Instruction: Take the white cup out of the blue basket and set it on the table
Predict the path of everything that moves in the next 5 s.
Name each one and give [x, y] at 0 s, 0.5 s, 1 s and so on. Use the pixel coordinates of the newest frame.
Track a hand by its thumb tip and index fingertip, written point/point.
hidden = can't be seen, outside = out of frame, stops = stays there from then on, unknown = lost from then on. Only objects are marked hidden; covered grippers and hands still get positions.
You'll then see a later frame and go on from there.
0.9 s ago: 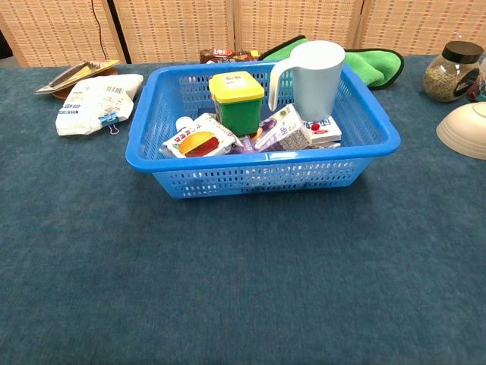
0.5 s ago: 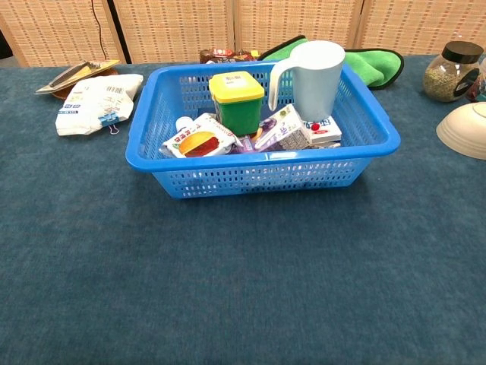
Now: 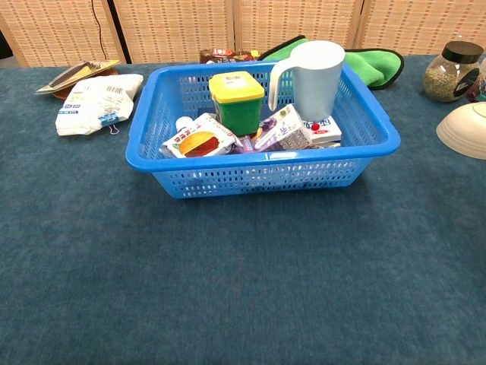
white cup with handle: [311, 79] [311, 79] [311, 79] [310, 79] [302, 72] [298, 52] hidden [450, 38] [445, 89] [444, 102] [443, 111]
five-fingered robot hand: outside [389, 77]/[391, 0] [325, 85]/[304, 5] [320, 94]/[290, 28] [313, 83]/[291, 38] [308, 65]/[288, 14] outside [471, 50]/[450, 0] [459, 102]/[437, 56] [457, 114]/[432, 69] [460, 121]/[432, 77]

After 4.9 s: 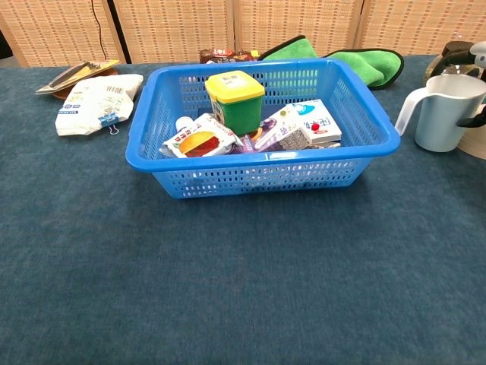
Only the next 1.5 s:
five-fingered robot hand: [457, 124]/[430, 79] [471, 107]/[439, 68] outside outside

